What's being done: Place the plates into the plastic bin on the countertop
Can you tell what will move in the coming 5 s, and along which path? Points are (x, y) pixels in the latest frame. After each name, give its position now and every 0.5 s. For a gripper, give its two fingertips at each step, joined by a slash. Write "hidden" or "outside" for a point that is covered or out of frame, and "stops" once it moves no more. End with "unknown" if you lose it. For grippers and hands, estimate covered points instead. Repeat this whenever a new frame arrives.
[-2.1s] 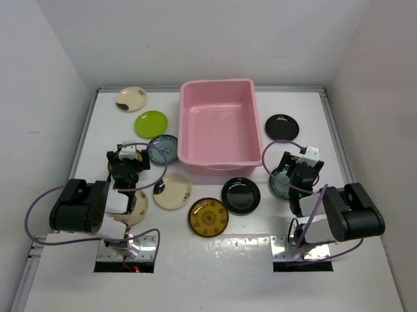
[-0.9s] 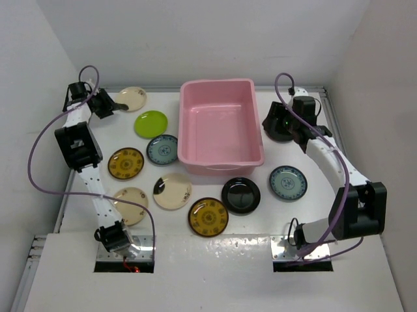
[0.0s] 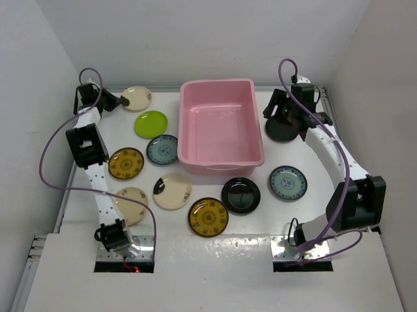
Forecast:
cream plate with dark patch: (136, 98) (164, 72) (208, 92) (221, 128) (222, 131) (222, 132) (222, 132) (222, 132) hidden hidden hidden
black plate: (282, 128) (282, 128) (282, 128) (282, 128) (286, 117) (281, 95) (250, 97) (221, 128) (224, 131) stops
lime green plate: (151, 124) (151, 124) (151, 124) (151, 124) (151, 124) (151, 124) (151, 124) (151, 124) (152, 121) (155, 101) (188, 87)
robot's left gripper: (121, 99)/(121, 99) (121, 51)/(121, 51) (210, 94)/(210, 94) (209, 114)/(210, 114) (208, 106)/(214, 108) (176, 75)/(186, 76) (121, 110)/(132, 106) (132, 126)/(142, 122) (139, 124)/(142, 123) (133, 93)/(133, 93) (194, 75)/(194, 75)
robot's right gripper: (266, 111)/(281, 116) (296, 129)/(309, 139) (301, 137)/(308, 147) (294, 132)/(298, 139) (298, 135)/(298, 135) (300, 101)/(300, 101) (255, 85)/(255, 85) (235, 124)/(236, 124) (226, 113)/(242, 113) (236, 91)/(254, 92) (295, 134)/(308, 147)

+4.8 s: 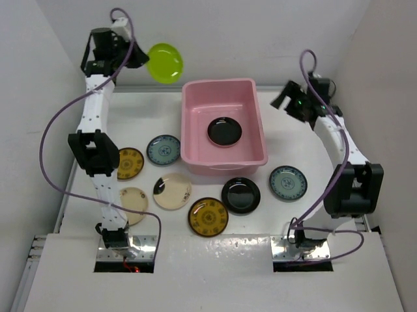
lime green plate: (164, 63) (225, 123) (223, 128) (224, 131) (224, 131) (224, 131) (224, 131) hidden hidden hidden hidden
blue patterned plate: (288, 183) (288, 183) (288, 183) (295, 171) (308, 146) (263, 98) (227, 124) (224, 131) stops
blue patterned plate: (164, 150) (164, 150) (164, 150) (164, 150) (164, 150) (164, 150) (164, 150) (164, 150) (169, 138) (178, 80) (228, 119)
robot's left gripper: (150, 58)/(150, 58) (215, 112)/(215, 112) (211, 114)/(217, 116) (211, 101)/(219, 103) (199, 87)/(208, 90) (158, 83)/(165, 83) (145, 133)/(154, 133) (146, 141)/(154, 143) (153, 140)/(153, 140) (165, 71)/(165, 71) (216, 107)/(216, 107)
robot's right gripper: (275, 104)/(290, 113) (302, 145)/(314, 160) (299, 182)/(308, 199) (298, 193)/(298, 193) (319, 159)/(319, 159) (281, 102)/(281, 102) (238, 126)/(238, 126) (233, 122)/(246, 123) (237, 105)/(252, 106) (272, 120)/(286, 127) (276, 152)/(289, 161)

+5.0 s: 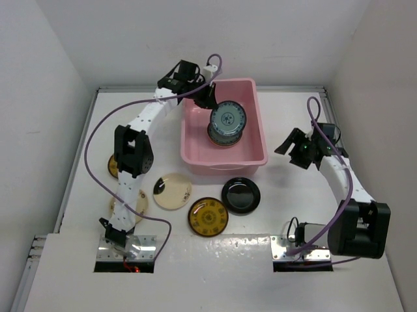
blue patterned plate: (228, 118) (225, 125) (225, 129) (225, 130) (225, 130) hidden hidden hidden hidden hidden hidden
black plate: (240, 196) (240, 195) (239, 195) (238, 184) (227, 153) (226, 136) (226, 130) (225, 130) (225, 130) (225, 130) hidden
yellow patterned plate: (126, 163) (126, 163) (126, 163) (126, 163) (126, 163) (126, 163) (127, 163) (127, 154) (145, 113) (210, 101) (221, 121)
robot's left gripper: (217, 107)/(217, 107) (212, 114)/(217, 116) (199, 98)/(209, 103) (148, 85)/(161, 90) (108, 123)/(125, 123) (98, 152)/(114, 150) (105, 160)/(119, 159) (116, 156)/(116, 156) (118, 87)/(118, 87) (209, 100)/(209, 100) (210, 108)/(219, 114)
robot's right gripper: (276, 151)/(289, 160) (263, 179)/(274, 186) (253, 195)/(257, 197) (259, 198)/(259, 198) (245, 138)/(245, 138) (243, 124)/(243, 124) (234, 122)/(245, 126) (236, 112)/(248, 115) (254, 137)/(267, 139) (262, 140)/(276, 144) (265, 141)/(280, 145)

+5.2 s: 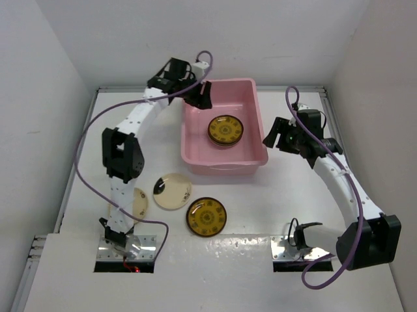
cream plate with dark patch: (172, 191) (172, 191) (171, 192) (161, 167) (180, 115) (222, 109) (224, 129) stops
beige floral plate: (128, 206) (128, 206) (128, 206) (128, 206) (128, 206) (128, 206) (128, 206) (128, 206) (128, 202) (126, 174) (125, 140)
robot's left gripper: (201, 100)/(209, 105) (154, 168)/(161, 172) (156, 180)/(161, 184) (154, 173)/(154, 173) (144, 68)/(144, 68) (213, 110)/(213, 110) (208, 112)/(219, 118) (108, 119)/(124, 130) (116, 183)/(127, 192) (121, 170)/(121, 170) (146, 77)/(146, 77)
robot's right gripper: (265, 141)/(280, 145) (262, 142)/(277, 145) (265, 141)/(280, 144) (267, 143)/(283, 146) (265, 142)/(281, 145) (267, 141)/(283, 144) (268, 141)/(284, 144) (264, 145)/(280, 147) (260, 149)/(276, 150) stops

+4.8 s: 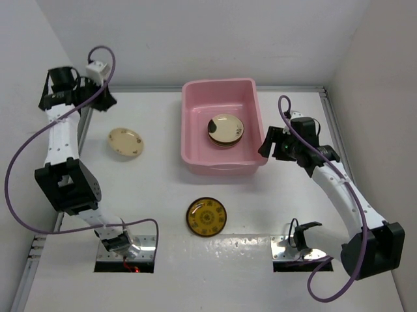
beige floral plate: (126, 142) (125, 139) (125, 137) (137, 129) (164, 67) (219, 98) (224, 122) (225, 127) stops
yellow patterned plate: (207, 217) (207, 217) (207, 217) (207, 217) (207, 217) (207, 217) (207, 217) (207, 217) (206, 217) (202, 217) (192, 201)
robot's left gripper: (118, 101)/(118, 101) (124, 94)/(133, 95) (105, 138)/(115, 134) (120, 135)/(120, 135) (144, 58)/(144, 58) (213, 101)/(213, 101) (211, 111)/(221, 114) (170, 70)/(189, 79) (116, 92)/(139, 96) (114, 92)/(137, 96) (104, 93)/(128, 95)
robot's right gripper: (260, 150)/(276, 152) (260, 147)/(276, 150) (258, 146)/(274, 148) (258, 142)/(274, 145) (258, 141)/(274, 144) (262, 142)/(278, 144) (264, 147)/(281, 150) (240, 178)/(252, 178) (218, 215)/(228, 212) (223, 215)/(223, 215) (202, 182)/(202, 182)

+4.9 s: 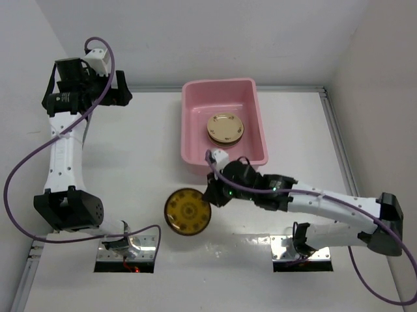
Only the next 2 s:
yellow patterned plate: (188, 212) (227, 126) stops
robot's left gripper: (106, 93)/(130, 95) (90, 96)/(114, 96) (83, 103)/(107, 101) (86, 102)/(109, 101) (87, 104)/(110, 104)
robot's right gripper: (203, 195)/(203, 195) (242, 120)/(242, 120) (239, 118)/(243, 119) (230, 111)/(246, 112) (313, 122)/(336, 135)

